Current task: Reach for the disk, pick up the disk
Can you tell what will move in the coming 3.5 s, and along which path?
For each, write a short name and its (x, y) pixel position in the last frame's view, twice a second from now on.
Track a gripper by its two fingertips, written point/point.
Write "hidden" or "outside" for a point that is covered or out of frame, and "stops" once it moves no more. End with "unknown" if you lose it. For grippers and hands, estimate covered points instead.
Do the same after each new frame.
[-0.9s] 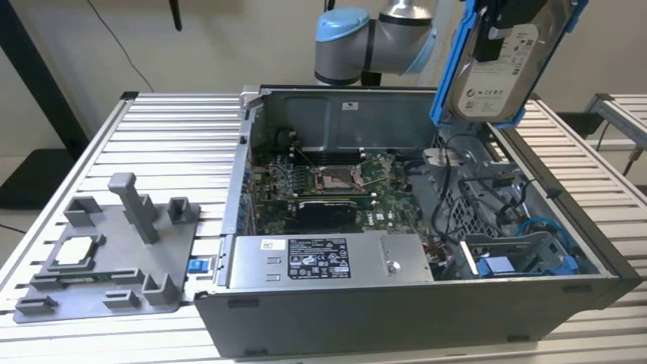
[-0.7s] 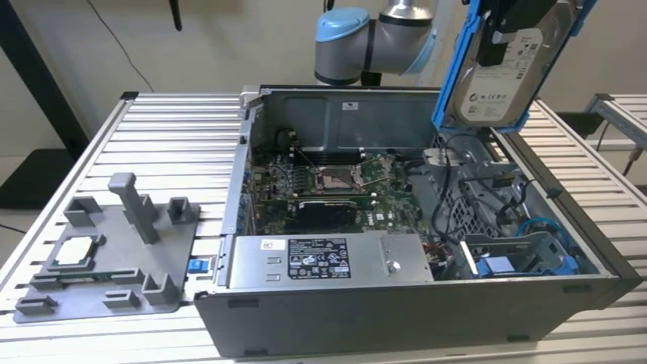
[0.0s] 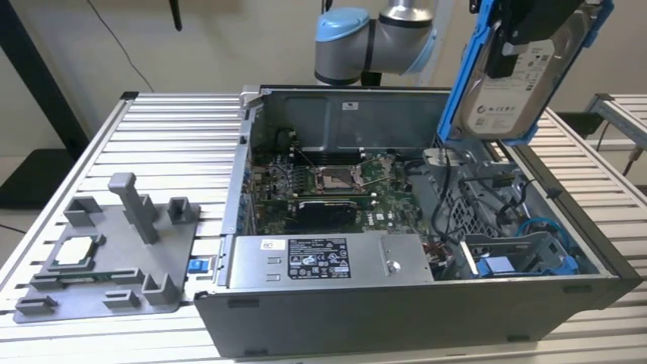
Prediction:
hard drive in blue caddy: (519, 71) (529, 82) (540, 95) (552, 112) (566, 130) (571, 148) (570, 162) (562, 173)
gripper: (494, 71)/(494, 71) (504, 83)/(504, 83) (515, 98)/(515, 98) (527, 114)/(527, 114) (540, 132)/(540, 132) (549, 152)/(549, 152) (549, 166)/(549, 166) (543, 174)/(543, 174)

